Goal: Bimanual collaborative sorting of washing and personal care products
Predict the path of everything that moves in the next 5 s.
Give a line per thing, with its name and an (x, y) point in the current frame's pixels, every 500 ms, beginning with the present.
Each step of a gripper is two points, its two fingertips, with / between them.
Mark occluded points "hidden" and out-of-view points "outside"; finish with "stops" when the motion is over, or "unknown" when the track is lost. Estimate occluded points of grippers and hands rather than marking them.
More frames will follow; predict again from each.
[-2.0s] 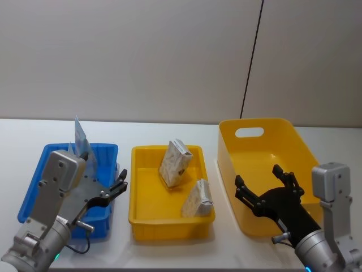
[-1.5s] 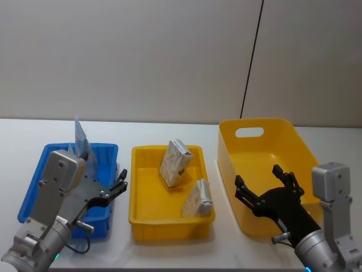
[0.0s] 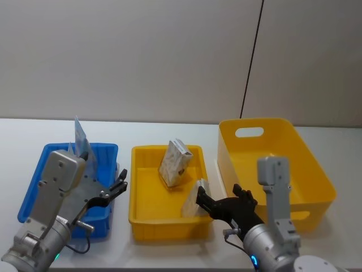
beige paper pouch: (198, 201) (198, 201) (198, 201) (198, 201) (195, 200) (191, 199) (187, 191) (189, 179) (212, 153) (245, 135) (283, 146)
robot's right gripper: (199, 189)/(234, 186) (187, 189)/(220, 186) (182, 193)/(215, 190) (181, 194)/(213, 192) (182, 193)/(204, 191) (188, 192)/(198, 191) (188, 181)/(194, 180) (193, 156)/(195, 156) (213, 125)/(215, 125) (253, 112)/(256, 111) (286, 123)/(290, 123)

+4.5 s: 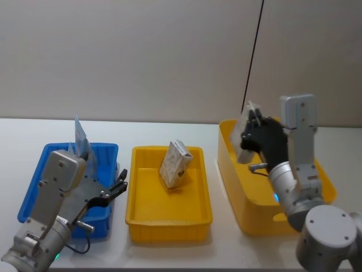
beige paper pouch: (245, 135) (283, 146) (296, 203) (291, 206) (288, 209) stops
light blue refill pouch: (75, 184) (75, 184) (75, 184) (75, 184) (75, 184) (75, 184) (75, 184) (75, 184) (73, 184) (67, 183) (67, 175)
robot's left gripper: (88, 154)/(124, 173) (88, 154)/(124, 173) (88, 154)/(124, 173) (88, 154)/(124, 173) (87, 154)/(124, 173) (67, 156)/(105, 172) (48, 160)/(86, 173) (49, 163)/(85, 174) (54, 166)/(83, 175) (60, 171)/(73, 175) (64, 164)/(74, 166)
robot's right gripper: (253, 112)/(256, 111) (286, 123)/(290, 123) (285, 129)/(307, 125) (266, 127)/(304, 119) (241, 125)/(278, 114) (225, 124)/(262, 112) (220, 124)/(257, 111) stops

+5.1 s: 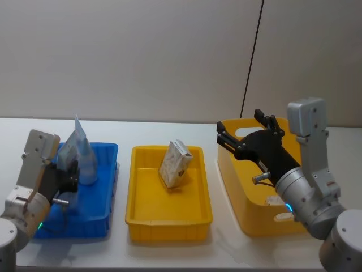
light blue refill pouch: (67, 173) (69, 153) (89, 137) (129, 124) (160, 115) (174, 114) (181, 112) (184, 111) stops
robot's left gripper: (65, 160)/(74, 162) (66, 141)/(76, 144) (89, 124)/(99, 129) (135, 109)/(143, 115) (163, 102)/(171, 109) (175, 102)/(183, 109) (183, 101)/(191, 107) (186, 100)/(194, 107) (186, 100)/(194, 107) (186, 99)/(195, 106) (182, 94)/(201, 111)
robot's right gripper: (218, 124)/(255, 111) (218, 124)/(255, 111) (218, 124)/(255, 111) (218, 124)/(255, 111) (209, 131)/(244, 116) (191, 149)/(223, 130) (184, 153)/(214, 133) (176, 147)/(205, 127) (164, 146)/(192, 124) (161, 139)/(183, 122) (162, 135)/(180, 122)

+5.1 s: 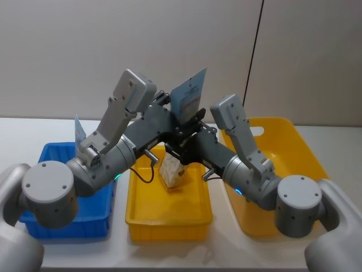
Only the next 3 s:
light blue refill pouch: (186, 110) (204, 105) (235, 102) (260, 100) (269, 102) (268, 121) (266, 144)
robot's right gripper: (163, 134)/(181, 121) (177, 127)/(196, 116) (209, 122)/(230, 116) (237, 122)/(258, 120) (246, 128)/(267, 126) (249, 136)/(270, 134) (250, 141)/(281, 139)

